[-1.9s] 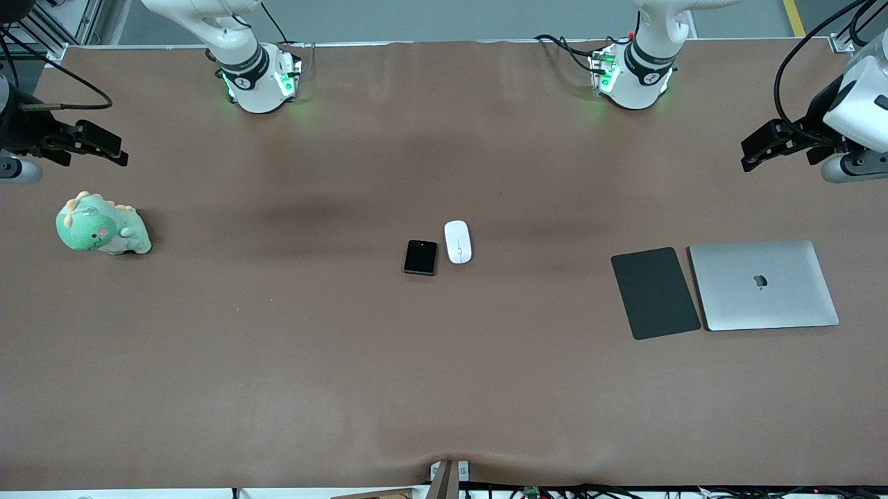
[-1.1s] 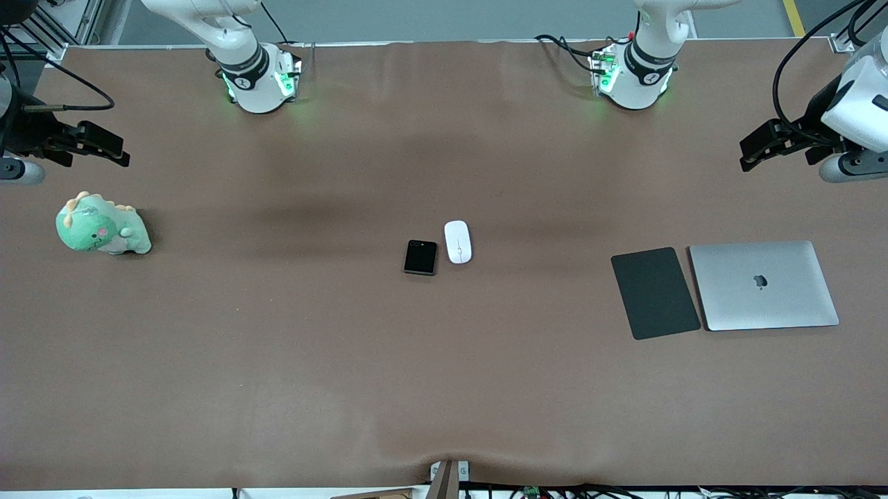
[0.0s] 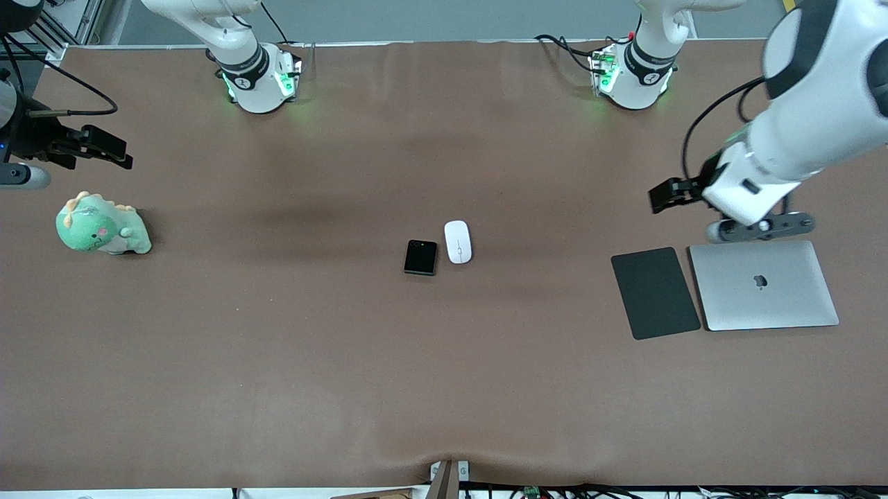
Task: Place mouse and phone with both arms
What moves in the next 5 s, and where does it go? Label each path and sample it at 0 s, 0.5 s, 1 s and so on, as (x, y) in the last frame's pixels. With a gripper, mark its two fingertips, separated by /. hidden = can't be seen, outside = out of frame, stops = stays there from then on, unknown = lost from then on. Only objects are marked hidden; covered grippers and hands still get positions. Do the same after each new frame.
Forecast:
robot's left gripper: (654, 210)/(705, 205) (576, 227)/(622, 220) (500, 240)/(542, 232) (461, 242)/(499, 236) (448, 247)/(485, 243) (440, 248)/(475, 245) (440, 249)/(475, 245) (441, 248)/(475, 243) stops
robot's right gripper: (77, 164)/(129, 164) (78, 165)/(130, 164) (79, 165)/(131, 165) (82, 167)/(133, 166) (84, 167)/(135, 167) (85, 168)/(136, 167) (87, 169)/(137, 168) (87, 169)/(138, 168) stops

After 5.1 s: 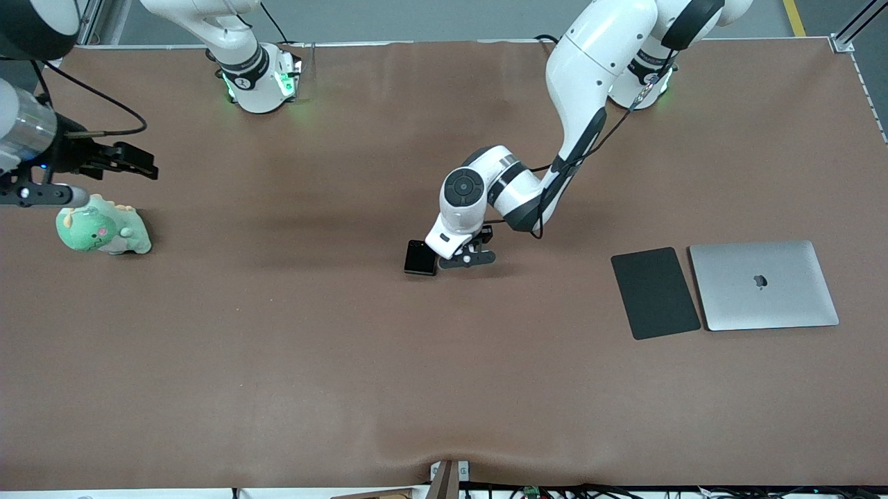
small black phone: (420, 258) (420, 258) (420, 258) (420, 258) (420, 258) (420, 258) (420, 258) (420, 258) (420, 258) (417, 260) (396, 269)
robot's left gripper: (448, 248)/(470, 245) (451, 252)/(473, 249) (485, 271)/(509, 267) (567, 294)/(594, 291) (646, 305)/(671, 303) (649, 300)/(673, 298) (646, 301)/(669, 299) (644, 301)/(666, 299) (639, 303)/(674, 300) (663, 306)/(703, 302) (702, 302)/(749, 298)
robot's right gripper: (103, 174)/(153, 174) (160, 196)/(209, 196) (242, 229)/(288, 227) (325, 245)/(367, 246) (366, 255)/(407, 255) (392, 255)/(430, 253) (396, 258)/(433, 258) (405, 256)/(440, 258) (404, 258)/(439, 260) (403, 261)/(437, 263) (400, 267)/(429, 271)

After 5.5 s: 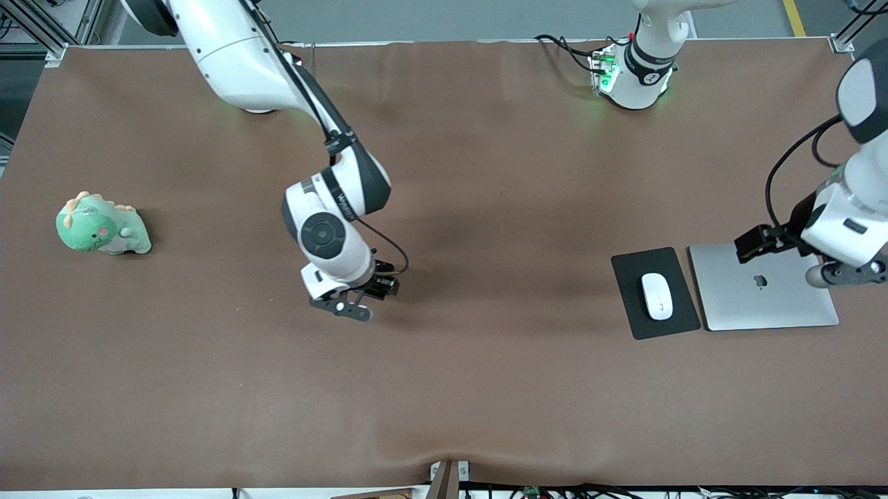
small black phone: (376, 279) (317, 281) (257, 284) (198, 287) (182, 273) (179, 268) (177, 264) stops
robot's left gripper: (741, 261)/(797, 254) (752, 218)/(811, 212) (746, 185)/(807, 179) (751, 180)/(812, 174) stops
robot's right gripper: (357, 282)/(386, 290) (285, 307)/(315, 312) (229, 313)/(259, 313) (183, 295)/(212, 294) (167, 281)/(195, 278) (156, 275)/(184, 274) (158, 265)/(185, 264) (153, 274)/(187, 272) (174, 275)/(210, 274) (139, 260)/(179, 258) (89, 222)/(136, 218)

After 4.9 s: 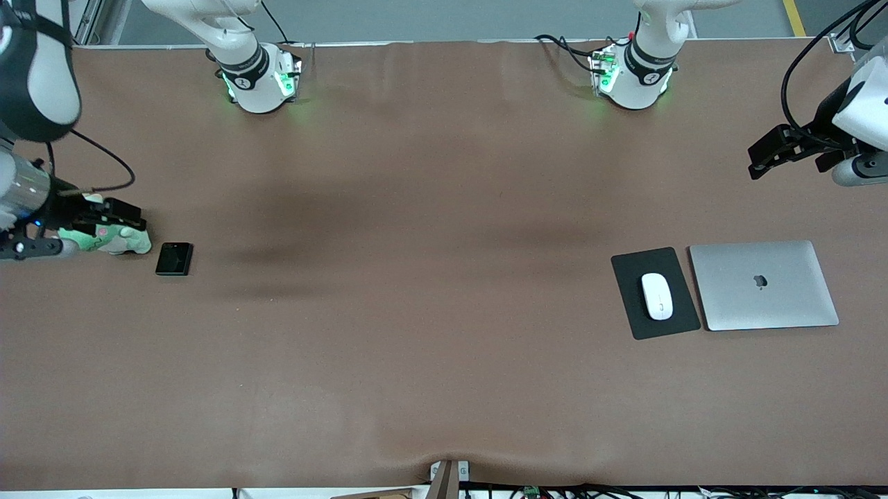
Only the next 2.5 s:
robot's right gripper: (96, 230)/(142, 226) (63, 203)/(114, 198) (52, 179)/(105, 177) stops

